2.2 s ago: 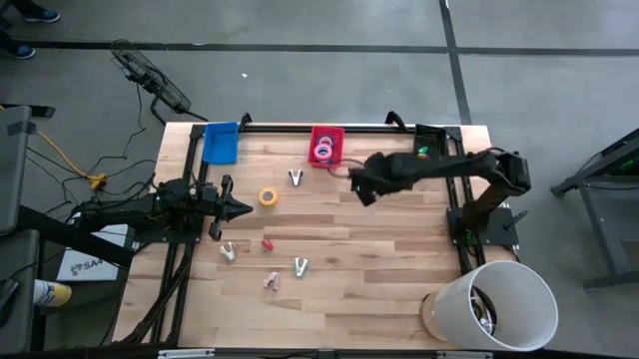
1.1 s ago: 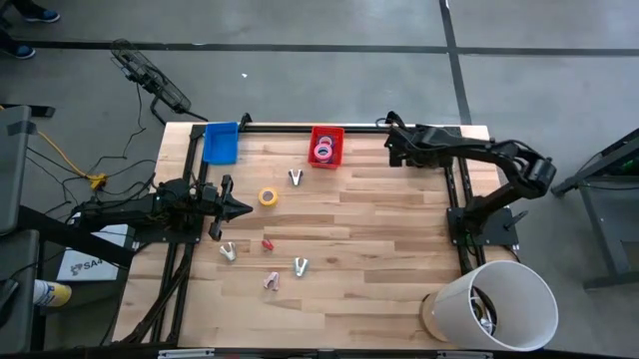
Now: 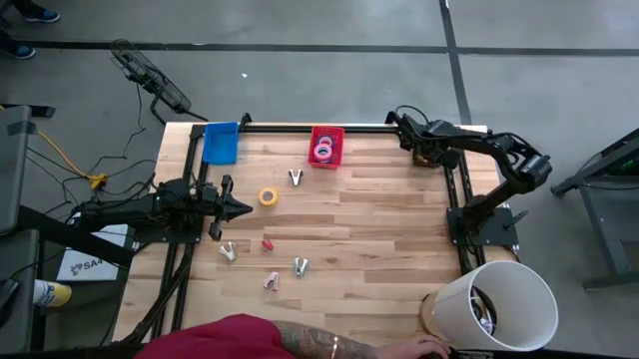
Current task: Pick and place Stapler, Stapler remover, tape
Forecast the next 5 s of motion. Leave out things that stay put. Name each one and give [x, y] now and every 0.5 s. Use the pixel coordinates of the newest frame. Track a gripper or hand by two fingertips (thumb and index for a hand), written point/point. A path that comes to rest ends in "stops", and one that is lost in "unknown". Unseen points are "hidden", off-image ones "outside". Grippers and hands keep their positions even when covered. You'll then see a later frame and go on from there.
human hand: [423, 357]/[447, 356] [425, 357]/[445, 357] [411, 357]/[431, 357] outside outside outside outside outside outside outside outside
robot's left gripper: [252, 210]/[252, 210] [252, 210]/[252, 210] [252, 210]/[252, 210] [252, 210]/[252, 210] [252, 210]/[252, 210] [252, 210]/[252, 210] [253, 208]/[253, 208] [251, 193]/[251, 193] [253, 178]/[253, 178] [262, 181]/[262, 181] [265, 214]/[265, 214]
robot's right gripper: [431, 151]/[436, 152] [426, 152]/[431, 154] [408, 151]/[413, 151] [397, 159]/[402, 156] [392, 187]/[396, 183] [395, 195]/[398, 191] [395, 197]/[398, 193] [395, 195]/[398, 192] stops

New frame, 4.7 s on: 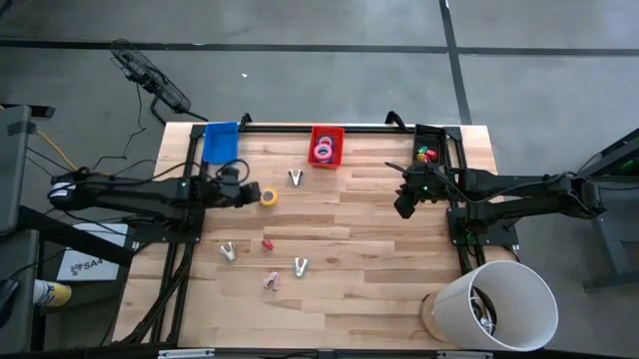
robot's left gripper: [262, 194]/[262, 194] [264, 219]/[264, 219] [262, 225]/[262, 225] [264, 229]/[264, 229] [265, 227]/[264, 235] [266, 225]/[258, 241] [272, 233]/[261, 246] [274, 236]/[262, 248] [271, 238]/[262, 246] [267, 240]/[265, 244] [289, 229]/[288, 232]

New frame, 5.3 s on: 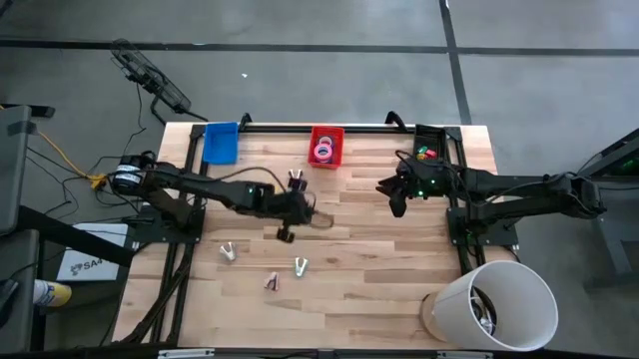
red mini stapler: hidden [343, 179] [347, 176] [348, 175] [348, 175] [348, 177] [353, 167] hidden hidden hidden hidden
robot's left gripper: [312, 205]/[311, 209] [343, 176]/[343, 181] [347, 172]/[347, 176] [348, 172]/[348, 176] [348, 172]/[348, 176] [348, 172]/[348, 176] [341, 158]/[343, 170] [316, 154]/[319, 166] [307, 154]/[311, 167] stops
robot's right gripper: [376, 188]/[378, 184] [367, 177]/[369, 170] [361, 175]/[362, 160] [349, 182]/[349, 166] [349, 179]/[349, 171] [349, 179]/[349, 175] [349, 173]/[349, 170] [374, 148]/[376, 147] [412, 150]/[414, 150] [431, 148]/[433, 149] [431, 146]/[433, 149]

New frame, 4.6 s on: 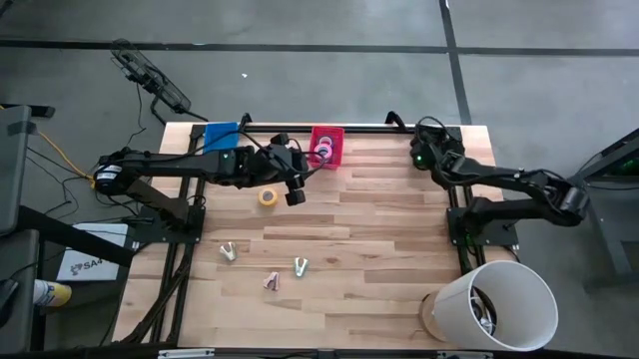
robot's left gripper: [308, 157]/[312, 169] [308, 158]/[312, 170] [307, 158]/[311, 171] [304, 159]/[308, 171] [290, 154]/[296, 164] [266, 172]/[271, 181] [263, 189]/[268, 197] [265, 194]/[268, 203] [267, 198]/[269, 207] [269, 201]/[271, 210] [270, 203]/[271, 209]
robot's right gripper: [432, 146]/[434, 148] [430, 146]/[433, 149] [426, 143]/[433, 151] [415, 129]/[423, 134] [400, 123]/[409, 125] [382, 130]/[390, 127] [376, 142]/[382, 136] [392, 148]/[397, 142] [399, 172]/[402, 165] [403, 188]/[408, 182] [397, 201]/[400, 194]

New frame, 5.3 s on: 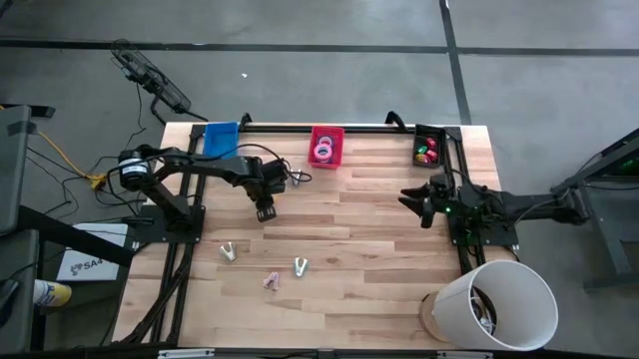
robot's left gripper: [270, 204]/[270, 206] [270, 205]/[271, 207] [271, 206]/[271, 207] [286, 201]/[287, 203] [311, 168]/[312, 170] [324, 126]/[326, 127] [334, 128]/[336, 129] [330, 137]/[332, 138] stops

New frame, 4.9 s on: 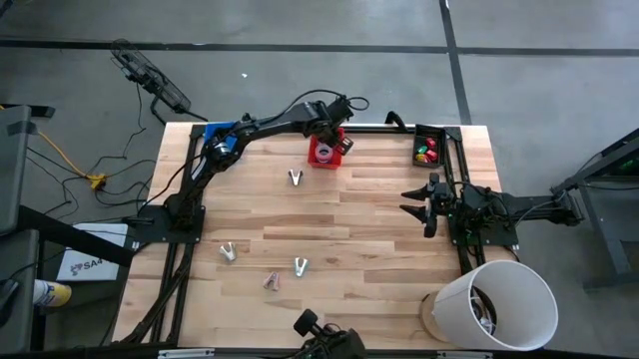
red plastic basket: [326, 147] [326, 148] [326, 152] [326, 157] stops
robot's left gripper: [331, 135]/[332, 137] [329, 137]/[331, 138] [327, 148]/[328, 149] [327, 151]/[333, 155] [325, 138]/[332, 143] [301, 134]/[308, 141] [287, 143]/[292, 151] [281, 159]/[288, 166] [285, 170]/[292, 174] [288, 167]/[295, 171] [283, 174]/[291, 177]

